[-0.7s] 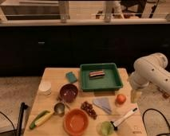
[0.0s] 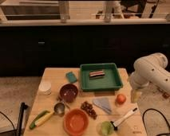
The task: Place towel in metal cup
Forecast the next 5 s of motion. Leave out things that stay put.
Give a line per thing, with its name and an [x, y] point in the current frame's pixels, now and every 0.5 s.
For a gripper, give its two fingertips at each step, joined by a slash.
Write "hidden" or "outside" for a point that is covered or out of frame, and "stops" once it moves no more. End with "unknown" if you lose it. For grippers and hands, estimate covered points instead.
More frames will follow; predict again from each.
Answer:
robot's right gripper: [132, 100]/[127, 81] [132, 100]/[127, 80] [131, 102]/[126, 82] [126, 107]/[120, 87] [120, 111]/[113, 91] [119, 113]/[112, 93] [116, 115]/[109, 95] [114, 116]/[107, 97] [112, 117]/[106, 98] [111, 117]/[104, 99] [109, 114]/[103, 96]

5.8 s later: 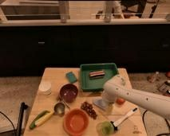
light blue towel: [103, 104] [102, 104] [102, 104] [101, 104] [101, 104] [100, 104] [99, 104] [99, 104] [96, 104] [92, 104] [89, 105]
robot's right gripper: [107, 113]/[101, 96] [106, 112]/[101, 100] [105, 107]/[104, 106] [105, 108]/[104, 107] [105, 107]/[105, 106] [105, 106]/[104, 105] [104, 107]/[101, 102] [99, 106]/[97, 103] [95, 106]/[94, 102] [92, 106]/[90, 103] [88, 106]/[86, 103]

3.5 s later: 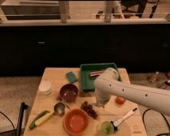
light blue towel: [99, 104] [96, 104] [92, 104] [89, 105] [86, 105] [83, 105] [80, 105] [76, 106] [73, 106] [70, 106] [67, 107]
robot's right gripper: [99, 106]/[97, 103] [95, 106]/[94, 102] [92, 106]/[90, 103] [88, 106]/[86, 103] [85, 106]/[82, 103] [82, 107]/[79, 104] [79, 107]/[77, 104] [77, 107]/[74, 104] [75, 107]/[72, 104] [73, 106]/[69, 104] [71, 107]/[68, 105]

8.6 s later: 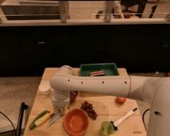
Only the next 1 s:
light blue towel: [56, 117] [55, 115] [55, 111]
robot's right gripper: [60, 115]/[56, 115] [60, 112]/[56, 112] [61, 108]/[57, 107]

